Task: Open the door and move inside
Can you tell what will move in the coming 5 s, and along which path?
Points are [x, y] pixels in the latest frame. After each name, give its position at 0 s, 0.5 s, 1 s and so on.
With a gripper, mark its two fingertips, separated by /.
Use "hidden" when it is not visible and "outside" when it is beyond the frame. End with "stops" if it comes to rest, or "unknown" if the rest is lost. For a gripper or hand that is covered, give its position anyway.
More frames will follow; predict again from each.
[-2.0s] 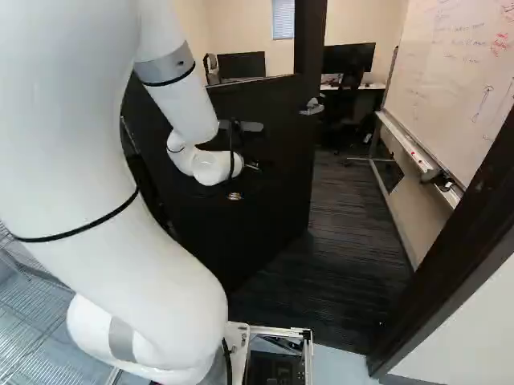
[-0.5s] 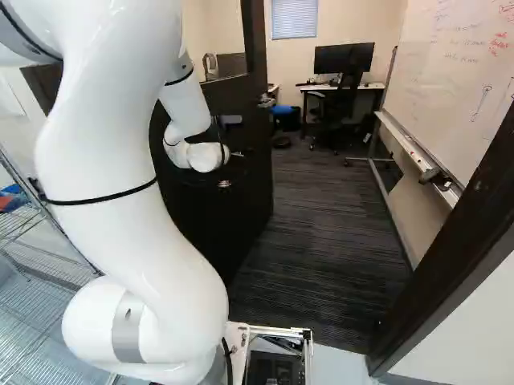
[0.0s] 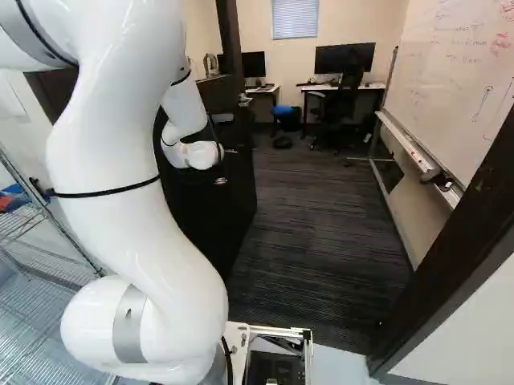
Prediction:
dark wooden door with window: [196, 121] [188, 120] [182, 120] stops
black robot gripper: [206, 143]/[240, 145] [201, 141]/[235, 143] [199, 140]/[232, 142] [201, 140]/[235, 142] [209, 142]/[244, 144] [218, 144]/[254, 146] [226, 148]/[263, 150] [232, 152]/[269, 153] [234, 154]/[272, 156] [235, 156]/[275, 158] [227, 163]/[268, 164]

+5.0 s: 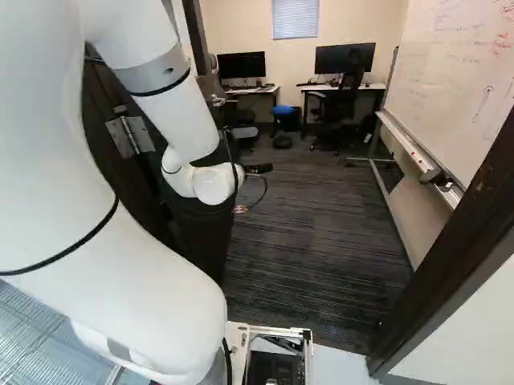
dark wooden door with window: [179, 120] [179, 120] [179, 120] [175, 121] [157, 126] [129, 133] [116, 138] [108, 143] [99, 150] [88, 160] [78, 173]
black robot gripper: [227, 163]/[268, 164] [218, 171]/[260, 171] [212, 178]/[257, 178] stops

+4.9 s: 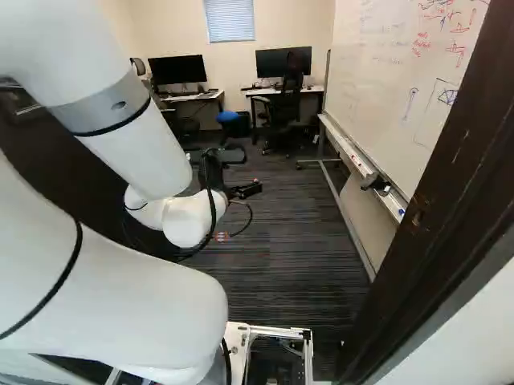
dark wooden door with window: [80, 170] [70, 184] [63, 195] [56, 205] [45, 221] [32, 241] [21, 269] [16, 305] [11, 337] [9, 353] [8, 363]

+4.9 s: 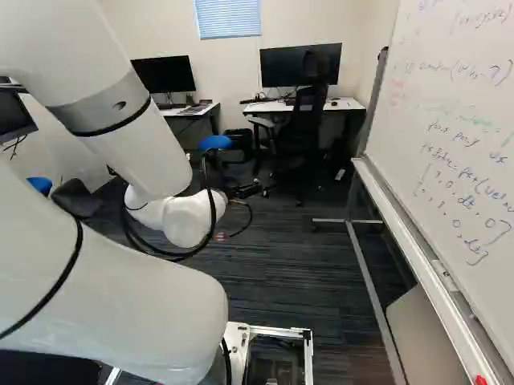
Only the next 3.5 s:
dark wooden door with window: [8, 361] [6, 369] [4, 377] hidden hidden hidden hidden hidden

